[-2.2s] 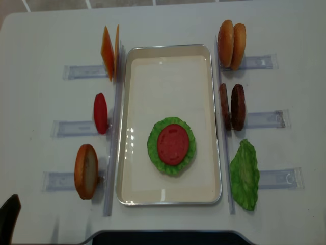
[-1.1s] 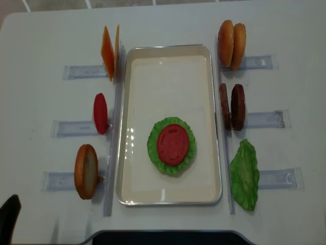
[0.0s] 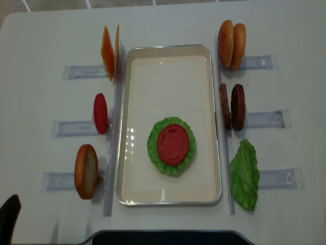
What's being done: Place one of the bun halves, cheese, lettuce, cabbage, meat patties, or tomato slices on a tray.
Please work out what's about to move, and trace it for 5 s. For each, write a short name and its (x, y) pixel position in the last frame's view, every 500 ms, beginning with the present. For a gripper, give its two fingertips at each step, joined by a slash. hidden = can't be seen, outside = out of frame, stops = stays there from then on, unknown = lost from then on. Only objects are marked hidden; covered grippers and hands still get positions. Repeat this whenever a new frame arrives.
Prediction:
right gripper: outside outside outside outside outside (321, 47)/(325, 48) (309, 37)/(325, 38) (280, 42)/(313, 43) (242, 62)/(281, 62) (221, 81)/(258, 83) (209, 90)/(245, 92)

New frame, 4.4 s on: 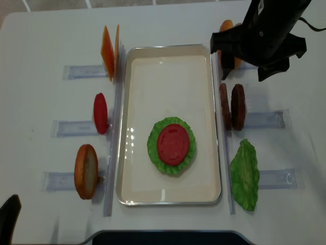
brown meat patty: (225, 107) (225, 107) (225, 107) (225, 107) (225, 107) (225, 107) (226, 106) (228, 106) (229, 106) (229, 102) (227, 88)
right gripper: (223, 80)/(260, 81) (212, 88)/(248, 90) (202, 96)/(237, 98) (201, 99)/(235, 101) (201, 95)/(234, 99) (202, 103)/(234, 106) (211, 103)/(233, 105) (220, 103)/(233, 105) (225, 104)/(234, 104) (224, 96)/(234, 97) (224, 82)/(233, 82)

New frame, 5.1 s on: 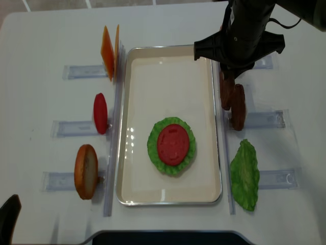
brown meat patty: (227, 86) (201, 102) (176, 119) (161, 129) (162, 137) (164, 136) (166, 134) (166, 136) (169, 139) (172, 142) (174, 144)
right gripper: (224, 79)/(233, 80) (200, 97)/(209, 98) (177, 115)/(185, 117) (162, 125)/(170, 128) (162, 133)/(170, 136) (165, 133)/(173, 135) (167, 131)/(174, 133) (167, 133)/(175, 135) (164, 134)/(180, 137) (161, 135)/(187, 138) (172, 135)/(197, 137)

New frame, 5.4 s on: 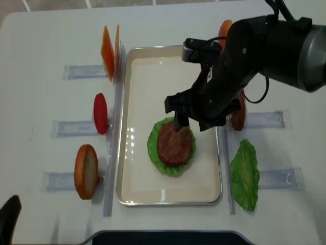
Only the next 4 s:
right gripper: (176, 130)/(201, 131) (196, 100)/(225, 95) (246, 70)/(277, 69) (288, 50)/(312, 51) (317, 36)/(323, 38) outside outside outside outside

